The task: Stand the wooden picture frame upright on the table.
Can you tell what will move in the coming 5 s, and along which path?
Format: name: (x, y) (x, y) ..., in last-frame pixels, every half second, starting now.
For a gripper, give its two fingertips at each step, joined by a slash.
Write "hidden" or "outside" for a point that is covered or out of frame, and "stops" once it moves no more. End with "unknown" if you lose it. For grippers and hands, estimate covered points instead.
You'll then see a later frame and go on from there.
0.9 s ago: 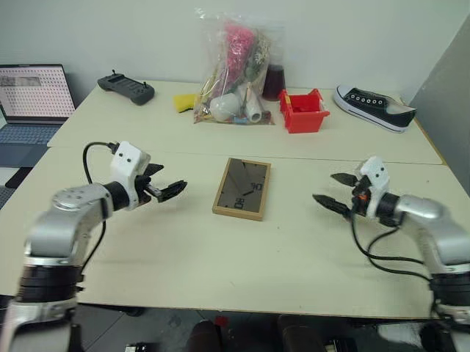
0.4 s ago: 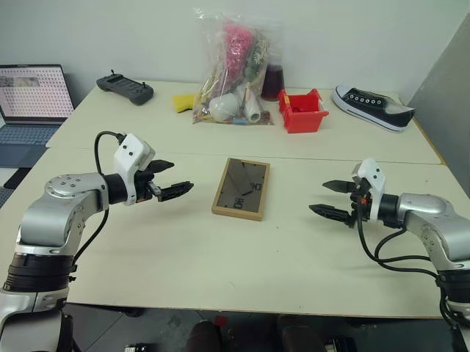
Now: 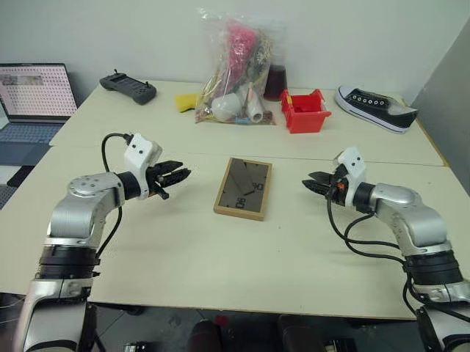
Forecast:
wooden picture frame: (242, 188) (242, 189) (244, 203) (251, 222) (251, 222) (246, 223) (231, 222) (226, 206) (227, 188) (233, 190) (240, 191)
left gripper: (183, 164)/(191, 171) (213, 179)/(213, 182) (219, 205)/(220, 208) (221, 229)/(222, 231) (223, 235)/(226, 235) (237, 242)/(241, 238) (241, 243)/(248, 234) (232, 237)/(237, 230) (229, 223)/(233, 217) (235, 225)/(239, 219) (242, 222)/(247, 215)
right gripper: (308, 175)/(302, 182) (281, 180)/(280, 182) (271, 198)/(270, 199) (279, 209)/(278, 211) (282, 208)/(281, 210) (271, 212)/(269, 214) (259, 203)/(257, 206) (266, 168)/(262, 174) (240, 155)/(232, 174) (245, 178)/(241, 206) (305, 153)/(297, 184)

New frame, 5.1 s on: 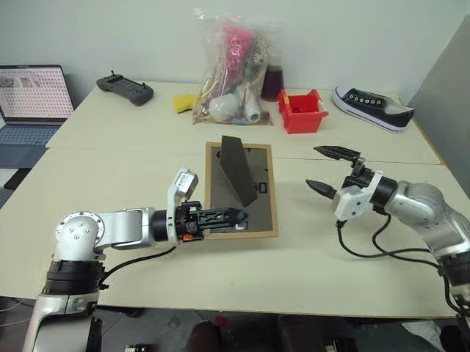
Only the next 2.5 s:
wooden picture frame: (241, 191) (249, 202) (254, 207) (259, 189) (249, 160) (245, 180)
left gripper: (243, 221)/(248, 215) (250, 233)/(255, 228) (248, 233)/(254, 228) (221, 199)/(230, 198) (192, 191)/(217, 203) (190, 192)/(214, 208)
right gripper: (314, 148)/(305, 180) (280, 165)/(279, 185) (262, 173)/(265, 186) (271, 171)/(270, 185) (256, 183)/(246, 191) (251, 201)/(242, 211)

